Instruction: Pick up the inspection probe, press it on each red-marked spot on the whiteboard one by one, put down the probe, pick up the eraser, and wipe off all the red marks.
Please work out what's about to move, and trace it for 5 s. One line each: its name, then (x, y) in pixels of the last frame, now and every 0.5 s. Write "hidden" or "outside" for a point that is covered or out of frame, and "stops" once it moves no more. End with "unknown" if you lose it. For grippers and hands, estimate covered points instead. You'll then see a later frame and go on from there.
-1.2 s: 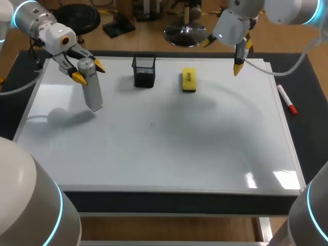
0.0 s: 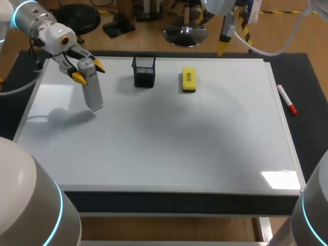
gray inspection probe: (91, 85) (91, 85) (91, 84) (96, 76) (102, 63) (109, 51) (119, 39) (130, 35) (138, 36) (140, 38) (142, 42)
robot's left gripper: (94, 74) (94, 74) (95, 74) (100, 64) (107, 51) (115, 37) (125, 23) (138, 19) (144, 19) (146, 21) (147, 25)

